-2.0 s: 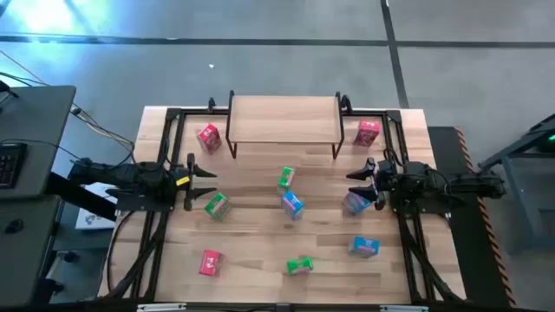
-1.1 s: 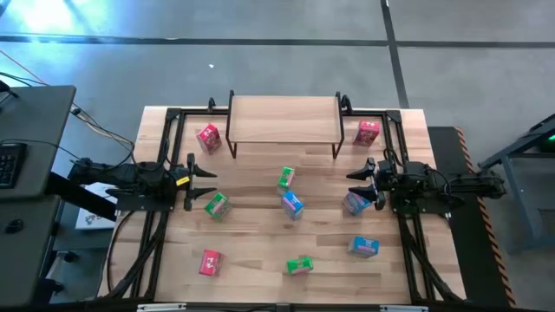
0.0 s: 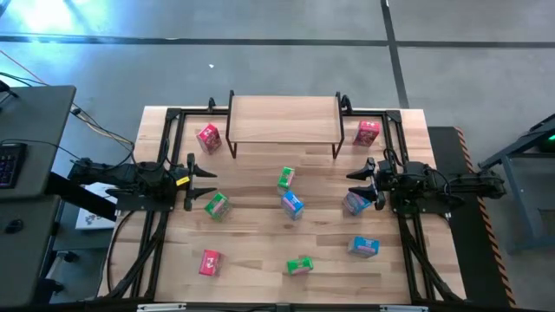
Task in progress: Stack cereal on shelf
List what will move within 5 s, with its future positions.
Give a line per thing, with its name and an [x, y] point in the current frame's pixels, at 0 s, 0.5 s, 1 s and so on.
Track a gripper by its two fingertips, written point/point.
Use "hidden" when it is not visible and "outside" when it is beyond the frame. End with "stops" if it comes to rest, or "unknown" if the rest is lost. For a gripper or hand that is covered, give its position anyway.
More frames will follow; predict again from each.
robot's right gripper: [348, 189]/[345, 177] [348, 189]/[345, 177] [348, 189]/[345, 177] [348, 188]/[345, 176] [350, 180]/[347, 171] [384, 158]/[376, 147] [375, 147]/[370, 137] [343, 148]/[343, 139] [319, 159]/[326, 153] [303, 178]/[313, 171] [289, 190]/[301, 182]

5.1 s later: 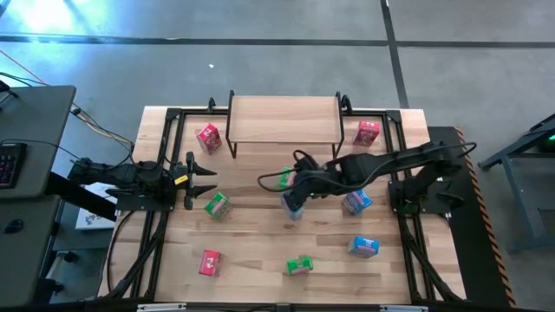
blue cereal box: [292, 205] [292, 205] [292, 205] [292, 205] [292, 205] [292, 206] [292, 205] [294, 189] [303, 147] [317, 107] [324, 81]
robot's right gripper: [288, 193]/[299, 185] [285, 199]/[297, 191] [287, 205]/[298, 196] [287, 209]/[298, 199] [287, 208]/[297, 199] [290, 208]/[296, 203] [292, 208]/[298, 202] [298, 188]/[303, 183] [310, 145]/[314, 139] [325, 110]/[328, 102] [333, 85]/[336, 77]

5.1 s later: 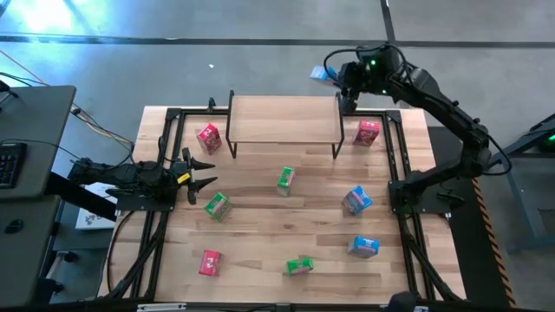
blue cereal box: [325, 75] [327, 63] [326, 89] [326, 101] stops
robot's right gripper: [334, 83]/[337, 75] [337, 71]/[339, 62] [333, 93]/[333, 85] [331, 102]/[330, 95] [330, 102]/[329, 95] [329, 104]/[329, 97] [329, 105]/[328, 97] [328, 105]/[328, 91] [331, 99]/[332, 84] [334, 99]/[335, 85] [338, 114]/[337, 99]

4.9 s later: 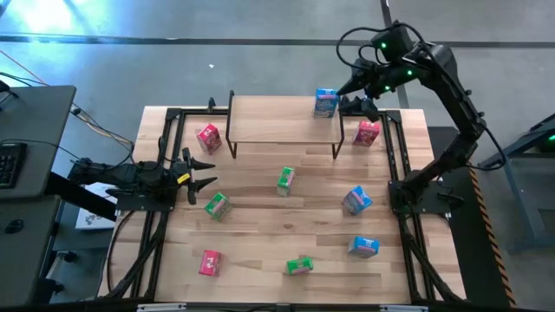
robot's left gripper: [216, 168]/[218, 178] [216, 168]/[218, 178] [216, 168]/[218, 178] [216, 167]/[218, 178] [211, 156]/[211, 164] [192, 147]/[190, 158] [199, 139]/[200, 148] [200, 139]/[199, 147] [206, 145]/[207, 154] [213, 169]/[214, 176] [211, 186]/[216, 192]
robot's right gripper: [338, 111]/[337, 97] [335, 115]/[338, 101] [324, 117]/[329, 104] [319, 121]/[324, 109] [316, 117]/[321, 106] [316, 117]/[321, 105] [316, 117]/[321, 105] [318, 117]/[325, 105] [319, 117]/[326, 105] [319, 117]/[326, 105] [326, 124]/[333, 113]

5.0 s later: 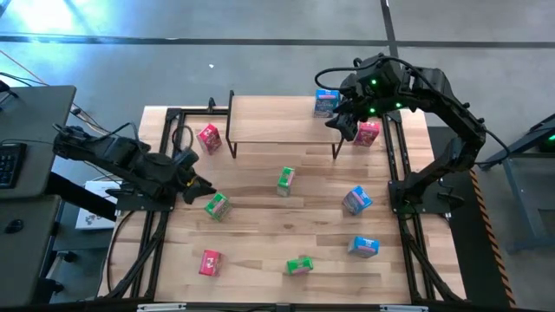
robot's left gripper: [211, 186]/[216, 192] [207, 191]/[213, 198] [210, 196]/[217, 203] [207, 193]/[215, 200] [209, 193]/[217, 200] [214, 195]/[221, 202] [212, 199]/[220, 207] [209, 196]/[219, 205] [210, 195]/[220, 205] [212, 198]/[222, 209] [212, 200]/[221, 210]

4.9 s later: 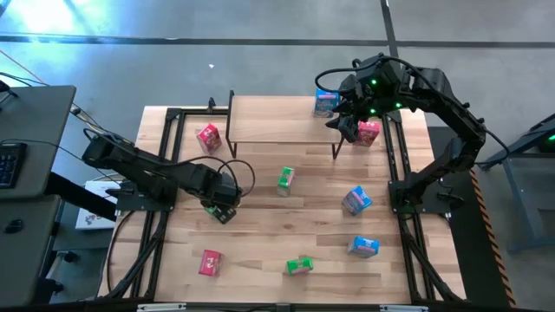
green cereal box: [218, 206] [219, 206] [229, 204] [234, 169] [237, 133] [241, 98] [245, 87] [250, 93] [249, 99] [247, 100] [245, 101]
robot's left gripper: [212, 199]/[221, 209] [213, 204]/[218, 211] [222, 198]/[225, 206] [223, 164]/[225, 173] [224, 124]/[225, 134] [230, 87]/[233, 97] [231, 84]/[234, 93] [239, 89]/[241, 99] [238, 93]/[239, 102] stops
robot's right gripper: [326, 125]/[333, 112] [326, 125]/[333, 112] [326, 124]/[333, 113] [326, 125]/[333, 112] [327, 121]/[334, 109] [326, 118]/[333, 104] [311, 125]/[314, 109] [305, 128]/[307, 113] stops

